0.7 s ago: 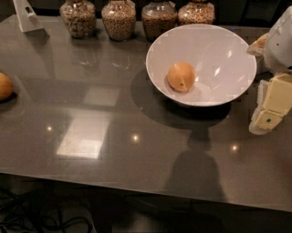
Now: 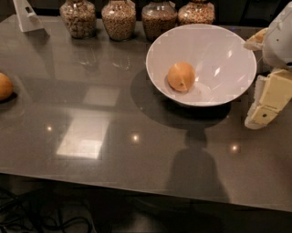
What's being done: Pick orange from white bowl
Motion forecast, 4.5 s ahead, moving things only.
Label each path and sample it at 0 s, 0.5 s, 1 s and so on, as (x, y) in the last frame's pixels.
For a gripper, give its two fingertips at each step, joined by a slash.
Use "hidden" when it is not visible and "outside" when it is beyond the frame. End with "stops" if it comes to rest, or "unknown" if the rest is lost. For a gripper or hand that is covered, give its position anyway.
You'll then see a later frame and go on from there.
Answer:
robot gripper: (250, 126)/(245, 46) (229, 106)/(229, 34) (207, 86)/(213, 22) (187, 80)/(191, 38) (176, 83)/(179, 49) (172, 90)/(173, 57) (173, 94)/(173, 63) (176, 92)/(176, 66) (181, 91)/(180, 66) (185, 90)/(184, 65)

